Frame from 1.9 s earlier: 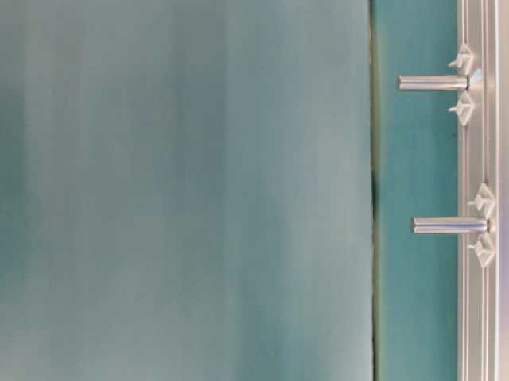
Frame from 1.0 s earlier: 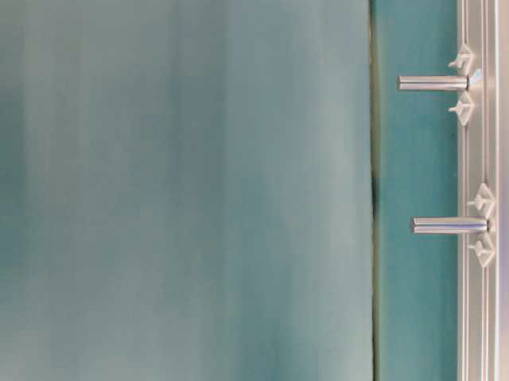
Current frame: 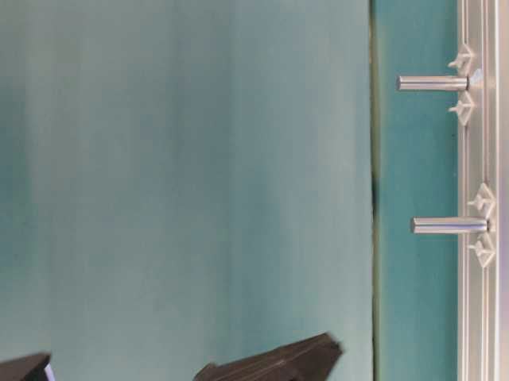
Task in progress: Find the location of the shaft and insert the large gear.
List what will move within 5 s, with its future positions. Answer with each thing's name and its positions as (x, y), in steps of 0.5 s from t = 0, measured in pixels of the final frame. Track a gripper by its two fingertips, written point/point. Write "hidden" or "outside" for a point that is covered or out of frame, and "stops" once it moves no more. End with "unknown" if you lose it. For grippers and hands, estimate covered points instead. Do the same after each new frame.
robot's left gripper: (313, 347)/(314, 350) (393, 321)/(396, 324) (459, 306)/(463, 309) outside outside outside outside outside outside outside outside

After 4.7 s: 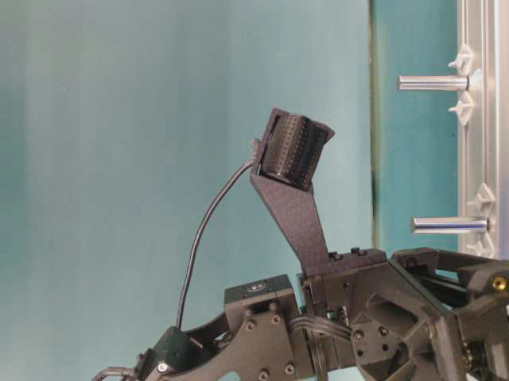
large blue gear: hidden hidden hidden hidden hidden hidden (378, 200) (352, 178) (307, 139) (303, 87) (348, 66)
robot's left gripper: outside outside outside outside outside (477, 238)/outside (368, 200)/(400, 207) (300, 172)/(319, 181) (259, 134)/(273, 141) (266, 80)/(283, 80) (308, 59)/(333, 56)

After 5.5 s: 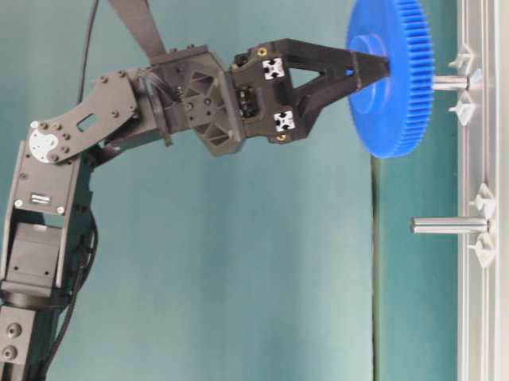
large blue gear: (391, 72) (390, 75) (389, 78) (389, 81) (393, 84) (395, 84) (396, 82) (397, 82) (397, 81) (397, 80) (412, 80)
robot's left gripper: (349, 61)/(379, 59) (356, 63)/(386, 60) (358, 64)/(388, 62) (350, 75)/(378, 72) (352, 87)/(379, 86) (369, 67)/(402, 68) (359, 87)/(387, 87) (355, 82)/(383, 85) (356, 81)/(384, 84) (350, 80)/(383, 83) (345, 85)/(376, 89)

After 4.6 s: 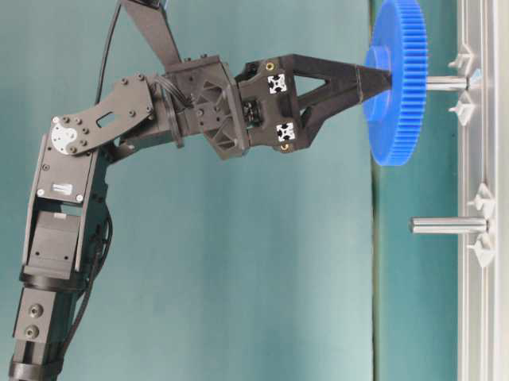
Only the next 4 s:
large blue gear: (397, 80) (416, 80) (436, 80) (452, 80) stops
robot's left gripper: (350, 81)/(382, 84) (342, 80)/(373, 84) (342, 77)/(374, 79) (343, 76)/(374, 78) (343, 79)/(374, 75) (320, 68)/(347, 61) (303, 80)/(325, 72) (298, 79)/(320, 71) (299, 76)/(321, 65)

